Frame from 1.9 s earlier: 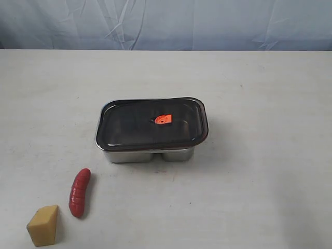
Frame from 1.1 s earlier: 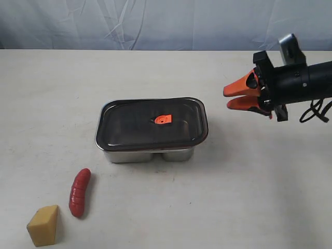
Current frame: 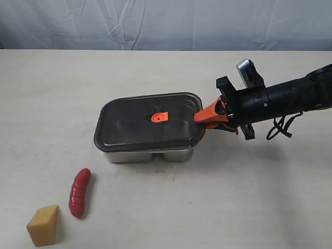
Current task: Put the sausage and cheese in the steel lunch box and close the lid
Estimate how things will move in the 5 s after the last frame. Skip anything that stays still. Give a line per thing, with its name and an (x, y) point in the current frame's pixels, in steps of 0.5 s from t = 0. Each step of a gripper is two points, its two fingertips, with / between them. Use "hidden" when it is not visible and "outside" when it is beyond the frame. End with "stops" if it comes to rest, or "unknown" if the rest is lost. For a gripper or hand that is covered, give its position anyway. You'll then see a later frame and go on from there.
dark translucent lid with orange valve: (150, 122) (148, 114) (179, 58) (246, 57) (256, 79) (261, 127) (280, 146) (284, 147) stops
robot's right gripper: (193, 119)/(197, 124) (191, 103)/(194, 107) (225, 46)/(228, 49) (306, 19)/(309, 17) (264, 63)/(266, 59) (249, 131)/(250, 130) (246, 148)/(246, 148) (151, 146)/(161, 143) (76, 180)/(95, 169) (57, 196)/(83, 177) (64, 201)/(88, 183)

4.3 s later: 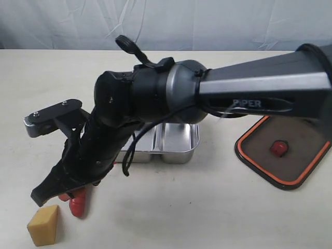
red sausage: (79, 192) (79, 192) (79, 192) (80, 192) (82, 191) (89, 184) (115, 147) (139, 115) (137, 137) stops
robot's right gripper: (59, 194)/(79, 179) (61, 199)/(86, 181) (61, 196)/(86, 178) (59, 200)/(84, 182) (64, 209)/(87, 189) (73, 209)/(88, 196) (78, 149)/(92, 134) (130, 119)/(143, 109) (128, 131)/(144, 118) (154, 56)/(155, 56) (252, 109)/(252, 108)

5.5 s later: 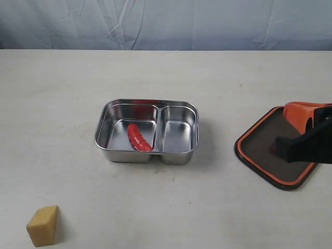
yellow cheese wedge: (44, 225) (44, 225) (44, 225) (44, 225) (44, 225) (46, 226) (65, 195) (119, 139) (169, 101) (179, 133) (180, 142)
robot's left gripper: outside outside (7, 202)/(24, 200) (11, 224)/(45, 215) (15, 223)/(50, 213) (30, 236)/(63, 232) (37, 232)/(59, 229) (127, 105)/(143, 105) (164, 101)/(178, 103) (166, 117)/(183, 121) (159, 109)/(159, 109)
robot's right gripper: (285, 111)/(285, 111) (302, 112)/(303, 112) (313, 114)/(313, 114) (314, 114)/(314, 114) (314, 114)/(314, 114) (314, 114)/(314, 114) (315, 114)/(315, 114) (323, 115)/(323, 115) (328, 117)/(328, 117) (328, 119)/(328, 119) outside

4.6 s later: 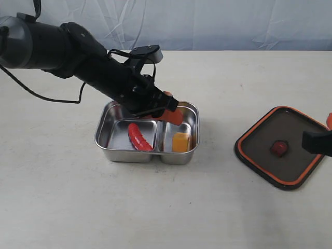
dark translucent lid with orange valve: (284, 147) (284, 147) (284, 147) (284, 147) (284, 147) (284, 147) (289, 154) (286, 139) (261, 127) (232, 117) (202, 108)
robot's left gripper: (166, 117)/(183, 121) (151, 97)/(151, 97) (130, 78)/(130, 78) (123, 103)/(123, 103) (123, 102)/(123, 102) (122, 104)/(122, 104) (122, 104)/(122, 104) (131, 100)/(141, 102) (146, 94)/(160, 93) (157, 96)/(168, 92) (157, 95)/(167, 91)
robot's right gripper: (330, 120)/(331, 120) outside outside outside (319, 129)/outside (322, 138)/outside (329, 143)/(331, 143) (329, 124)/(331, 124) (300, 91)/(302, 91) (240, 82)/(241, 83) (234, 81)/(236, 81)

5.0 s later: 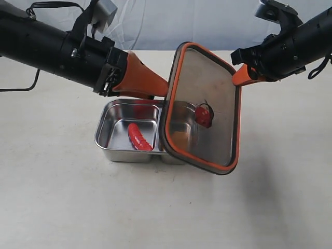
dark translucent lid with orange valve: (202, 108) (198, 98) (196, 91) (180, 74) (145, 54) (128, 61) (133, 78) (142, 85) (146, 105) (148, 114) (149, 120)
robot's left gripper: (157, 95)/(167, 91) (172, 99)/(185, 97) (175, 97)/(180, 97) (163, 89)/(168, 91) (117, 54)/(123, 59) (103, 59)/(107, 68) (118, 79)/(122, 89) (121, 83)/(124, 92) (132, 107)/(133, 115) (131, 113)/(132, 121) (131, 116)/(133, 137)
robot's right gripper: (234, 81)/(236, 81) (236, 70)/(237, 70) (234, 68)/(236, 68) (242, 46)/(257, 45) (281, 8)/(298, 8) (276, 17)/(293, 19) (273, 24)/(289, 27) stops

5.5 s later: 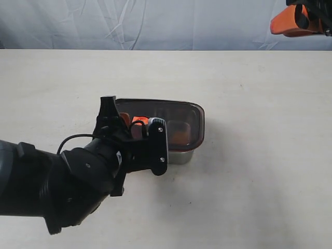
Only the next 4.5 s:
robot's left gripper: (123, 119)/(126, 148) (108, 121)/(112, 151) (88, 116)/(96, 140) (48, 93)/(48, 93) (59, 99)/(59, 99) (60, 99)/(60, 99) (79, 126)/(79, 126) (112, 155)/(112, 155) (135, 157)/(135, 157) (141, 151)/(141, 151)
robot's right gripper: (272, 25)/(289, 29) (271, 28)/(288, 32) (269, 32)/(285, 36) (262, 89)/(262, 90) (204, 123)/(204, 123) (201, 137)/(201, 137) (201, 135)/(201, 135) (201, 135)/(202, 135) stops

